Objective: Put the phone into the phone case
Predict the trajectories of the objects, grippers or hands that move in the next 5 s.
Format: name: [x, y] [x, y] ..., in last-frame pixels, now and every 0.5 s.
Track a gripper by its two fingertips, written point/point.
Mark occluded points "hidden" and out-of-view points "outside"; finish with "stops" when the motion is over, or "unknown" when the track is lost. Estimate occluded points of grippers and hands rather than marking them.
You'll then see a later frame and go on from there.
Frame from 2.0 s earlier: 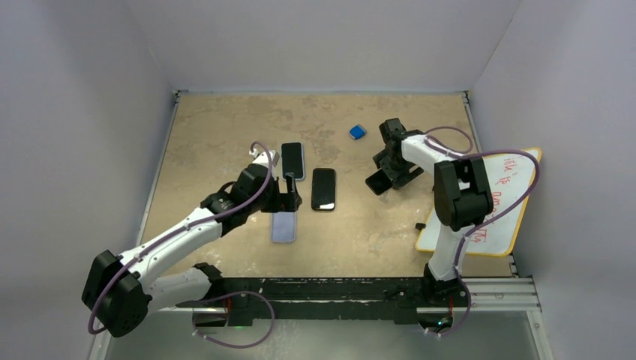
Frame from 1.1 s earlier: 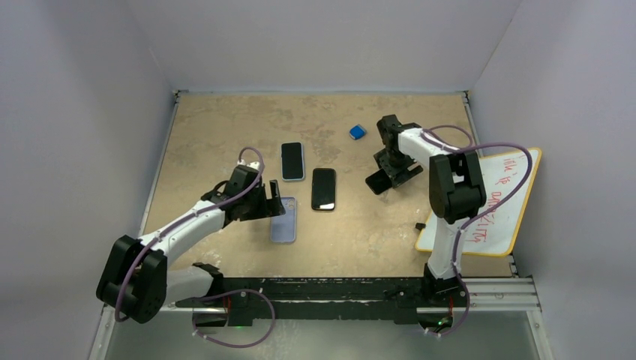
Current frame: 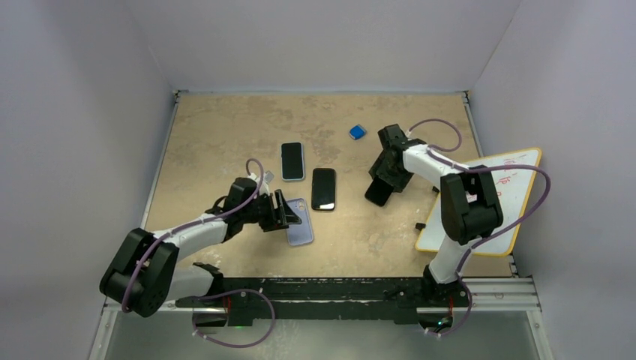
black phone: [384, 185] [355, 193] [326, 203] [300, 216] [293, 216] [295, 219] stops
robot's left gripper: [289, 225]/[300, 220] [274, 202]/[295, 198] [227, 176]/[258, 173] [207, 175]/[240, 170] [207, 176]/[241, 172] [207, 176]/[240, 171] [216, 179]/[249, 175] [253, 195]/[273, 193] [274, 211]/[286, 209] [281, 217]/[288, 216] [287, 217]/[290, 217]
robot's right gripper: [376, 179]/[393, 189] [351, 186]/[371, 192] [312, 200]/[331, 200] [288, 215]/[306, 214] [283, 214]/[302, 214] [286, 218]/[305, 217] [283, 219]/[305, 217] [288, 219]/[307, 218] [304, 220]/[317, 220] [300, 219]/[312, 219] [298, 219]/[310, 220]

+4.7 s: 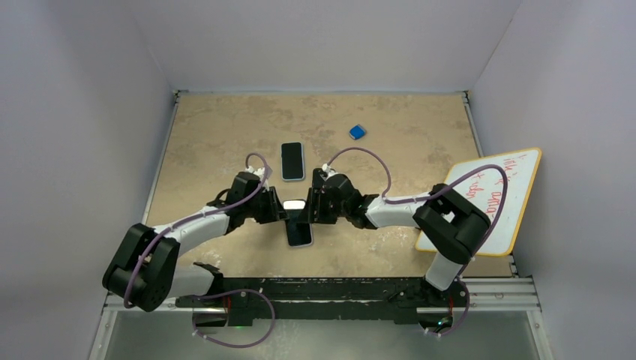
black phone: [297, 223] [300, 223] [299, 223] [299, 223] [299, 223] [301, 223] [311, 192] [312, 195] [312, 195] [313, 197] [313, 202]
lavender phone case: [297, 224] [300, 224] [299, 224] [299, 224] [299, 224] [301, 224] [311, 192] [312, 195] [312, 195] [313, 197] [313, 202]
robot's left gripper: [285, 217]/[289, 216] [287, 218]/[291, 217] [288, 222]/[292, 221] [289, 222]/[293, 222] [288, 223]/[292, 222] [290, 222]/[298, 220] [284, 183]/[301, 185] [295, 175]/[303, 182] [301, 180]/[302, 182] [302, 182]/[303, 182] [304, 189]/[305, 190]
robot's right gripper: [298, 219]/[310, 219] [300, 218]/[310, 220] [302, 218]/[311, 220] [301, 217]/[309, 219] [299, 216]/[305, 217] [304, 216]/[304, 216] [315, 186]/[315, 186] [318, 188]/[318, 188] [318, 188]/[317, 188] [319, 189]/[318, 188] [316, 183]/[314, 180]

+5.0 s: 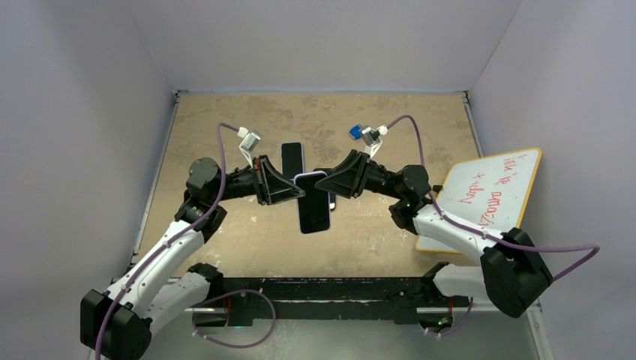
black phone: [313, 203] [314, 206] [314, 209] [313, 207] [320, 192] [322, 185] [322, 185] [321, 189] [321, 206] [322, 209] [323, 212]
lavender phone case: [313, 203] [314, 206] [314, 209] [313, 207] [320, 192] [322, 185] [322, 185] [321, 189] [321, 206] [322, 209] [323, 212]
robot's left gripper: [304, 189]/[305, 190] [305, 192]/[305, 194] [303, 187]/[304, 188] [298, 184]/[303, 187] [294, 188]/[304, 193] [304, 199]/[307, 201] [305, 201]/[306, 201] [302, 198]/[306, 199] [303, 181]/[308, 188] [306, 186]/[307, 187] [294, 179]/[307, 190]
robot's right gripper: [315, 183]/[314, 180] [313, 183]/[313, 182] [313, 185]/[313, 185] [313, 183]/[313, 183] [327, 168]/[327, 167] [331, 161]/[331, 161] [331, 162]/[331, 162] [330, 166]/[330, 165] [321, 188]/[322, 188] stops

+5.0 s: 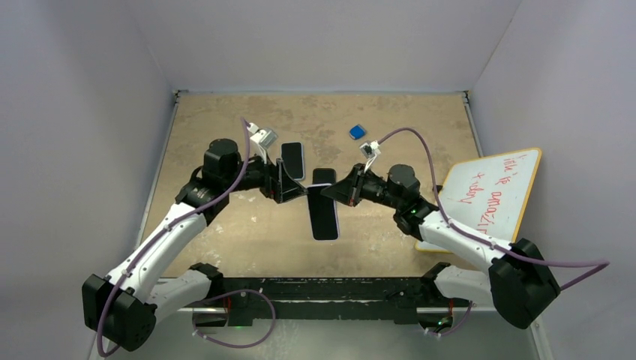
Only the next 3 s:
black phone: [323, 212] [349, 200] [358, 208] stops
lavender phone case: [323, 212] [350, 200] [359, 208] stops
robot's left gripper: [293, 179]/[307, 190] [272, 179]/[293, 192] [267, 178]/[290, 191] [266, 179]/[289, 191] [262, 180]/[286, 189] [255, 171]/[283, 174] [254, 152]/[281, 157]
robot's right gripper: [322, 190]/[323, 189] [349, 174]/[350, 174] [357, 188]/[358, 188] [359, 192]/[366, 195] [356, 186]/[378, 193] [368, 157]/[391, 162] [376, 151]/[398, 154]

